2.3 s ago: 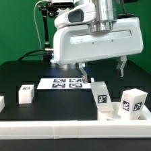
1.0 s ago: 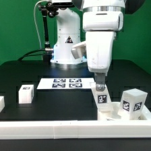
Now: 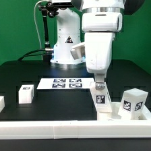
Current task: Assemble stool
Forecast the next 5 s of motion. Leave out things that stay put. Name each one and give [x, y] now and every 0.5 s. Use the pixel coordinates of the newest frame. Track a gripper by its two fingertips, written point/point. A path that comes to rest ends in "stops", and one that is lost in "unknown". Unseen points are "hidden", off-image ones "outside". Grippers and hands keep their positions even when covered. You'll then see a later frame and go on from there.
white stool leg with tags: [101, 99] [102, 99] [106, 99] [106, 100] [107, 100] [108, 100] [110, 100] stops
white stool leg with tags: [133, 106] [134, 105] [135, 105] [135, 105] [135, 104] [136, 104] [135, 104] [135, 104] stops
gripper: [100, 89]/[101, 86] [98, 89]/[106, 86] [99, 88]/[113, 87] [99, 88]/[114, 87] [99, 87]/[114, 87] [102, 88]/[114, 88] [106, 87]/[114, 89] [110, 86]/[113, 89] [113, 86]/[112, 90] [111, 78]/[114, 82] [106, 80]/[120, 83]

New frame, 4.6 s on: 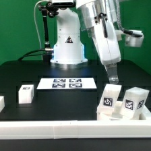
gripper: [111, 78]/[114, 82] [104, 80]/[122, 83] [99, 84]/[127, 82] [98, 85]/[127, 81] [104, 87]/[128, 81] [107, 89]/[122, 82] [108, 94]/[112, 86] [107, 94]/[109, 89] [105, 94]/[110, 90] [100, 93]/[111, 91] [99, 93]/[113, 91]

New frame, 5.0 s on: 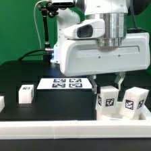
white stool leg with tags: [107, 102] [106, 102] [105, 102] [104, 101] [103, 101] [102, 101] stops
gripper: [99, 93]/[113, 91] [99, 92]/[114, 92] [99, 91]/[113, 93] [101, 91]/[111, 93] [103, 90]/[108, 93] [104, 89]/[104, 93] [95, 81]/[102, 86] [80, 77]/[89, 81] [69, 81]/[83, 85] [58, 83]/[73, 87] [40, 87]/[59, 91]

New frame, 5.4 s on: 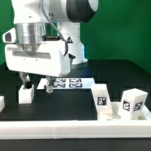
gripper: [29, 89]/[46, 92] [18, 90]/[40, 92] [15, 91]/[39, 92] [9, 91]/[34, 91] [12, 93]/[36, 92] [18, 94]/[42, 92] [16, 90]/[39, 88] [17, 89]/[40, 88] [10, 90]/[33, 89] [12, 92]/[35, 91] [14, 93]/[37, 92]

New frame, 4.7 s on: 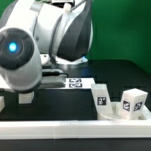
white stool leg with tags: [102, 101] [102, 101] [102, 101] [102, 101] [102, 101] [102, 101] [102, 101] [102, 101] [102, 101] [100, 100] [98, 99]
white stool leg with tags: [133, 106] [133, 106] [133, 106] [133, 106] [133, 106] [133, 106] [133, 106] [133, 106] [133, 106] [131, 105] [127, 105]
round white stool seat: [119, 115] [119, 115] [119, 115] [119, 115] [119, 115] [119, 115] [119, 115] [119, 115] [119, 115] [118, 115] [116, 114]
white stool leg with tags: [26, 93] [26, 93] [26, 93] [26, 93] [26, 90] [37, 79] [48, 71] [61, 70] [76, 73] [92, 78] [109, 78]
gripper: [17, 89]/[39, 88] [14, 95]/[36, 94] [15, 97]/[34, 96] [19, 96]/[30, 96] [17, 94]/[29, 93] [32, 75]/[44, 76] [36, 75]/[49, 77] [55, 64]/[68, 65] [63, 65]/[77, 66] [87, 66]/[101, 66] [103, 66]/[117, 66]

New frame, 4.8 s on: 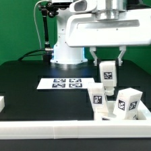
white stool leg with tags: [108, 77] [110, 78] [114, 82] [122, 86] [124, 87] [123, 87] [123, 88] [122, 89] [121, 90] [121, 91] [121, 92]
gripper: [101, 66]/[116, 65] [103, 67]/[118, 66] [108, 70]/[123, 70] [116, 73]/[131, 74] [117, 76]/[132, 76] [117, 76]/[132, 76] [116, 76]/[131, 76] [116, 77]/[130, 77] [115, 81]/[129, 81] [115, 81]/[130, 81] [110, 80]/[137, 81]

